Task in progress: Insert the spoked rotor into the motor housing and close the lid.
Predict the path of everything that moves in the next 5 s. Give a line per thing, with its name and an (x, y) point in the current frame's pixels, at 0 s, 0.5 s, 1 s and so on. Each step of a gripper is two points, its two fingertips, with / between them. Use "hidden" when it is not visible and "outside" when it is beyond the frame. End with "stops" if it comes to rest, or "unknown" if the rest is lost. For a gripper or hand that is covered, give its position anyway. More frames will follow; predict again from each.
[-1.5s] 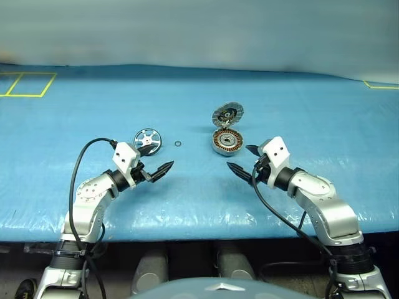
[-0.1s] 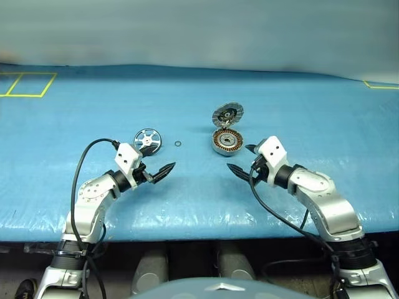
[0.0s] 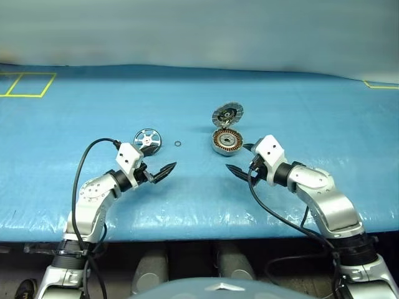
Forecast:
motor housing with copper coils: (227, 142) (226, 142) (225, 142) (225, 143) (200, 156) (195, 164) (196, 171) (192, 174) stops
round metal motor lid: (228, 115) (227, 115) (226, 115) (226, 116) (206, 130) (203, 138) (205, 145) (197, 146) (189, 145) stops
left gripper: (160, 145)/(176, 163) (161, 147)/(178, 164) (162, 149)/(180, 166) (161, 149)/(179, 166) (156, 151)/(174, 167) (154, 152)/(171, 169) (153, 153)/(171, 170) (153, 153)/(171, 170) (153, 149)/(170, 164) (155, 141)/(169, 153) (160, 138)/(173, 149)
right gripper: (242, 145)/(226, 164) (237, 140)/(226, 164) (232, 136)/(227, 163) (230, 134)/(225, 157) (205, 146)/(197, 171) (200, 154)/(189, 180) (201, 161)/(189, 187) (197, 159)/(183, 192) (201, 158)/(188, 186) (216, 158)/(201, 182) (219, 159)/(203, 182)

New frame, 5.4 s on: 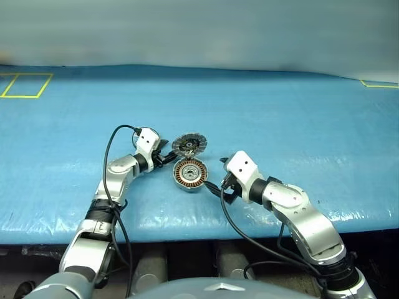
small ring washer: hidden hidden hidden (167, 157) (172, 162) (183, 167) (189, 169) (191, 170) stops
left gripper: (169, 141)/(178, 153) (171, 138)/(178, 152) (174, 141)/(176, 145) (166, 154)/(169, 158) (171, 159)/(173, 165) (183, 163)/(185, 169) (190, 164)/(191, 171) (192, 166)/(193, 172) (192, 163)/(195, 177) (193, 164)/(195, 173) (176, 158)/(177, 161)
right gripper: (219, 159)/(203, 181) (221, 161)/(204, 181) (222, 159)/(205, 180) (221, 158)/(204, 178) (220, 165)/(205, 186) (221, 168)/(207, 189) (224, 169)/(209, 190) (225, 169)/(209, 190) (226, 169)/(210, 189) (226, 169)/(210, 189) (223, 169)/(208, 190)

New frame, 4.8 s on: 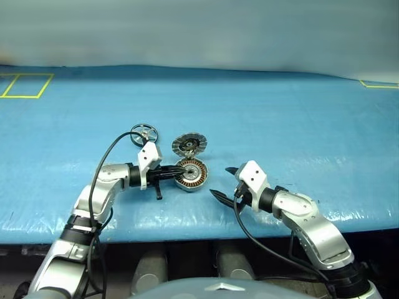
left gripper: (185, 168)/(186, 171) (164, 143)/(163, 146) (150, 124)/(147, 128) (148, 125)/(145, 132) (146, 126)/(142, 134) (145, 127)/(140, 136) (146, 130)/(141, 140) (145, 130)/(139, 140) (144, 131)/(139, 140) (143, 133)/(140, 137) (142, 141)/(140, 146)

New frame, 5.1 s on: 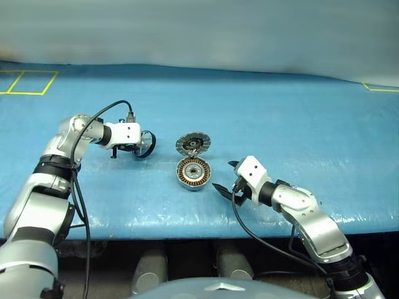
spoked rotor: (144, 145) (155, 164) (170, 169) (182, 168) (187, 164) (188, 163) (189, 162) (190, 162) (190, 163) (192, 169) (193, 171)
left gripper: (142, 143)/(140, 148) (153, 160)/(150, 170) (168, 163)/(163, 173) (179, 161)/(173, 171) (183, 158)/(178, 168) (184, 156)/(179, 167) (185, 156)/(180, 166) (186, 155)/(181, 165) (186, 157)/(181, 166) (188, 151)/(183, 169) (186, 149)/(184, 171)
right gripper: (228, 163)/(212, 183) (223, 160)/(208, 182) (221, 169)/(207, 191) (220, 173)/(206, 195) (220, 173)/(206, 195) (220, 174)/(205, 195) (219, 175)/(205, 196) (218, 176)/(204, 197) (218, 175)/(203, 196) (218, 174)/(203, 195) (222, 174)/(207, 192)

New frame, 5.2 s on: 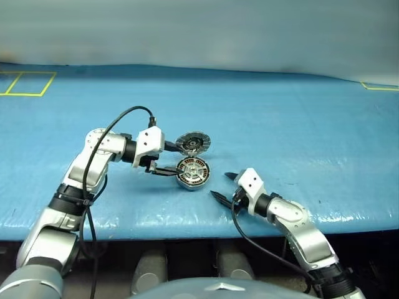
round metal motor lid: (193, 144) (193, 144) (191, 144) (189, 151) (188, 166) (189, 172) stops
left gripper: (184, 149)/(184, 172) (173, 149)/(177, 169) (170, 151)/(177, 169) (166, 154)/(174, 172) (158, 157)/(167, 174) (160, 158)/(170, 174) (163, 158)/(172, 175) (164, 158)/(172, 174) (163, 158)/(171, 175) (162, 158)/(171, 175) (165, 153)/(173, 165)
right gripper: (224, 174)/(210, 191) (225, 153)/(219, 157) (215, 131)/(212, 133) (193, 127)/(191, 129) (186, 153)/(183, 156) (181, 163)/(180, 166) (185, 164)/(178, 173) (193, 156)/(178, 176) (191, 159)/(178, 175) stops

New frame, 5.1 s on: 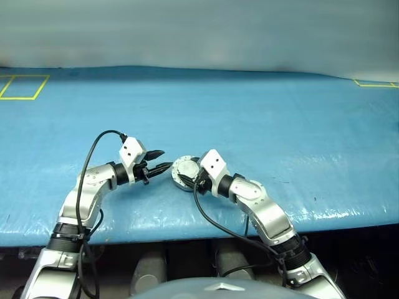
left gripper: (165, 152)/(173, 163) (176, 161)/(177, 164) (178, 164)/(179, 166) (179, 164)/(180, 167) (179, 164)/(181, 167) (178, 163)/(179, 165) stops
right gripper: (191, 159)/(178, 174) (191, 159)/(178, 174) (194, 164)/(184, 175) (197, 170)/(192, 177) (200, 175)/(199, 177) (198, 170)/(197, 172) (198, 168)/(197, 171) (198, 167)/(197, 169) (198, 166)/(196, 168) (198, 164)/(197, 166) (199, 162)/(198, 165)

